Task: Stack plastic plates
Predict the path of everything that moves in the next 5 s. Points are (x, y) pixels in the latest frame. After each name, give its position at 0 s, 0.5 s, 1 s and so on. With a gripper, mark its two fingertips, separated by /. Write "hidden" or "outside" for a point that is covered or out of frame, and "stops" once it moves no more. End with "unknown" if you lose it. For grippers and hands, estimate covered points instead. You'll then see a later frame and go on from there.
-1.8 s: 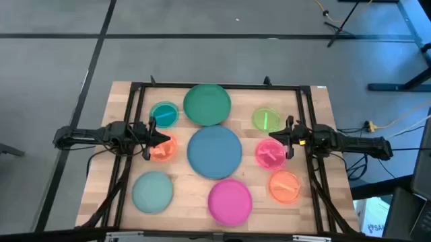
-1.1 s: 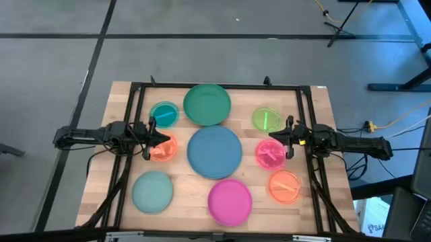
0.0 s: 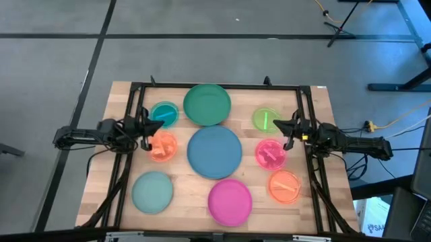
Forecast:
dark green plate: (207, 104) (207, 104) (207, 104) (207, 104) (207, 104) (207, 104) (207, 104) (209, 105) (202, 100) (206, 112) (215, 133)
robot's left gripper: (164, 122)/(164, 122) (165, 119)/(165, 119) (176, 122)/(176, 122) (176, 120)/(176, 121) (183, 116)/(185, 122) (193, 118)/(195, 125) (197, 121)/(196, 127) (196, 119)/(196, 125) (196, 121)/(196, 122) (201, 125)/(201, 126) (203, 155)/(203, 155)
robot's right gripper: (273, 122)/(273, 122) (277, 118)/(277, 118) (262, 119)/(262, 119) (248, 120)/(248, 120) (241, 119)/(241, 119) (240, 124)/(240, 124) (240, 122)/(240, 122) stops

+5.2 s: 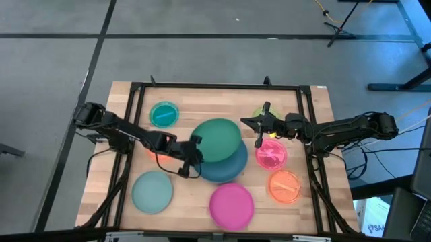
dark green plate: (216, 140) (224, 149) (215, 137) stops
large blue plate: (220, 155) (226, 155) (216, 143) (213, 138) stops
magenta plate: (232, 206) (232, 206) (232, 206) (232, 206) (232, 206) (232, 206) (232, 206) (227, 206) (219, 205) (216, 183) (216, 144)
robot's left gripper: (203, 161)/(203, 161) (208, 168)/(208, 169) (206, 158)/(206, 159) (205, 155)/(205, 159) (218, 168)/(218, 175) (223, 179)/(223, 186) (221, 181)/(221, 188) (221, 184)/(221, 190) (221, 187)/(221, 187) (219, 165)/(219, 165) (212, 114)/(212, 115)
robot's right gripper: (241, 119)/(241, 119) (241, 120)/(241, 120) (241, 120)/(241, 120) (241, 122)/(241, 122) (240, 125)/(241, 121) (239, 133)/(241, 125) (241, 137)/(243, 129) (241, 136)/(243, 128) stops

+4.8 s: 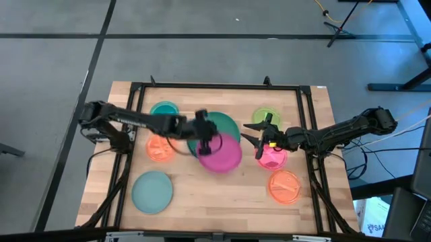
magenta plate: (219, 152) (212, 132) stops
grey-teal plate: (152, 192) (152, 192) (152, 192) (152, 192) (152, 192) (152, 192) (156, 194) (182, 173) (203, 149) (211, 132) (213, 134)
robot's left gripper: (217, 132)/(217, 133) (208, 115)/(208, 115) (204, 116)/(206, 121) (183, 139)/(184, 144) (157, 163)/(157, 168) (153, 169)/(153, 173) (154, 173)/(154, 173) (176, 163)/(176, 163) (196, 125)/(197, 126) (199, 114)/(199, 115) (199, 117)/(201, 120)

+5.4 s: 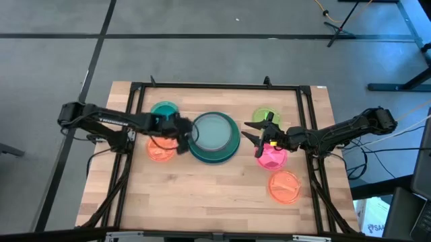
small translucent orange plate: (162, 146) (162, 146) (161, 145) (165, 144) (180, 138) (198, 131) (210, 130) (213, 131) stops
robot's left gripper: (190, 132)/(191, 137) (173, 155)/(174, 159) (169, 154)/(169, 159) (168, 155)/(169, 158) (177, 152)/(177, 152) (198, 145)/(198, 145) (210, 143)/(210, 144) (211, 143)/(212, 145) (188, 136)/(189, 140) (171, 125)/(172, 128) (171, 121)/(172, 125)

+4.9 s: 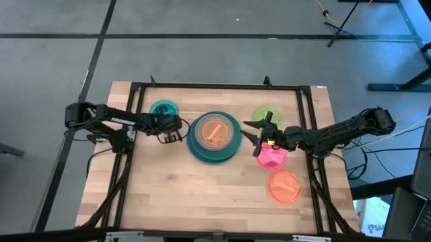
small translucent teal plate: (164, 113) (164, 112) (182, 109) (204, 122) (213, 130) stops
small translucent lime plate: (266, 120) (266, 120) (266, 120) (266, 120) (266, 120) (266, 120) (266, 120) (266, 120) (266, 120) (266, 116) (255, 117)
robot's left gripper: (172, 121)/(173, 124) (170, 123)/(171, 124) (184, 122)/(184, 122) (207, 139)/(207, 139) (210, 143)/(210, 144) (209, 141)/(209, 147) (204, 149)/(203, 155) stops
robot's right gripper: (241, 130)/(244, 122) (241, 130)/(244, 122) (241, 130)/(244, 122) (241, 130)/(244, 122) (241, 130)/(244, 122) (241, 130)/(244, 122) (242, 126)/(246, 119) (252, 122)/(257, 117) (251, 127)/(256, 122) (255, 127)/(257, 124) (256, 122)/(256, 122)

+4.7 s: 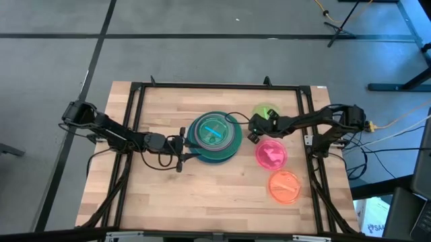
small translucent lime plate: (266, 115) (247, 119) (228, 123) (218, 126) (214, 129) stops
small translucent pink plate: (271, 154) (271, 154) (271, 154) (271, 154) (271, 154) (271, 154) (271, 154) (271, 154) (271, 154) (268, 151) (261, 145)
robot's left gripper: (202, 148)/(201, 154) (202, 149)/(201, 154) (201, 149)/(201, 155) (201, 149)/(201, 155) (201, 149)/(201, 155) (201, 149)/(201, 155) (201, 156)/(200, 162) (200, 160)/(198, 166) stops
robot's right gripper: (257, 125)/(257, 125) (249, 121)/(249, 121) (226, 134)/(226, 134) (214, 140)/(214, 140) (215, 141)/(215, 141) (215, 143)/(216, 138) (233, 164)/(234, 158) (257, 172)/(259, 167) (262, 168)/(264, 163) (263, 163)/(263, 163) (257, 157)/(257, 157)

